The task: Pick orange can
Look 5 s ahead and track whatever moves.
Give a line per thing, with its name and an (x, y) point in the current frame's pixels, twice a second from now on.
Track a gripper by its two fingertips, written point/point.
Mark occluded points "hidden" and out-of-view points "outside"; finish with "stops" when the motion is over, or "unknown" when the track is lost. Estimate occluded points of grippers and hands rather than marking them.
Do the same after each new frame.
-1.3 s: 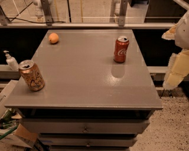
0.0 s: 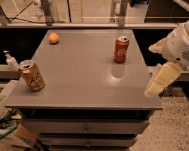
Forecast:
orange LaCroix can: (32, 75) (32, 75) (32, 75) (32, 75) (32, 75) (32, 75) (32, 75) (32, 75) (32, 75) (29, 76) (26, 79)
robot gripper: (149, 49)/(147, 95) (140, 52)/(135, 98) (130, 55)/(123, 100) (123, 57)/(112, 101) (119, 58)/(103, 100) (92, 60)/(72, 97) (70, 59)/(48, 94) (53, 57)/(29, 93) (41, 57)/(16, 94) (33, 61)/(11, 94) (26, 66)/(10, 89)

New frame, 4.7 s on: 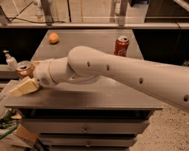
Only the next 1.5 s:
orange LaCroix can: (29, 77) (25, 80) (24, 80) (30, 69)
robot gripper: (31, 63)/(9, 94) (24, 67)/(11, 86) (21, 68)/(11, 82) (28, 58)/(17, 71)

